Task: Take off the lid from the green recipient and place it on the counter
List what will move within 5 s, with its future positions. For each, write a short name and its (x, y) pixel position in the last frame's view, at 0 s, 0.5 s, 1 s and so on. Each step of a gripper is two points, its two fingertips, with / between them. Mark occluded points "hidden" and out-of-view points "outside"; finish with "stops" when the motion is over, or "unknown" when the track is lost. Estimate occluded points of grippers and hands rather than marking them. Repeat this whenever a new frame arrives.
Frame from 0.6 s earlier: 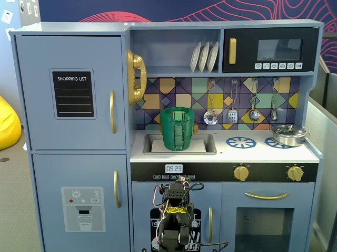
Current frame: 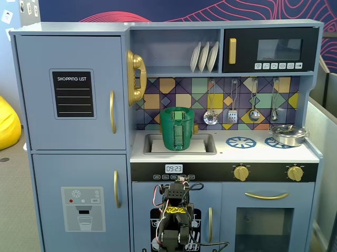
green lid: (177, 114) (177, 114) (177, 114) (178, 114) (178, 114) (178, 114) (178, 112) (183, 109) (203, 121) (222, 133) (237, 143)
black robot gripper: (179, 188)/(183, 188) (173, 164)/(183, 164) (167, 139)/(184, 140) (162, 119)/(184, 121) (163, 117)/(184, 117) (165, 115)/(184, 115) (173, 114)/(183, 114) (178, 111)/(187, 111) (195, 122)/(205, 124) (212, 134)/(223, 136) (225, 144)/(237, 147)

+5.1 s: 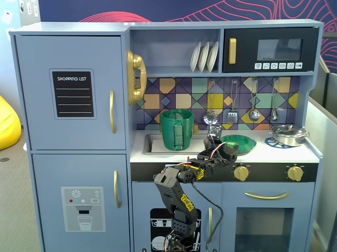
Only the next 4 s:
black robot gripper: (225, 145)/(237, 148) (221, 145)/(237, 150) (218, 146)/(236, 152) (212, 146)/(228, 150) (198, 162)/(206, 165) (182, 186)/(187, 187) (175, 189)/(180, 189) stops

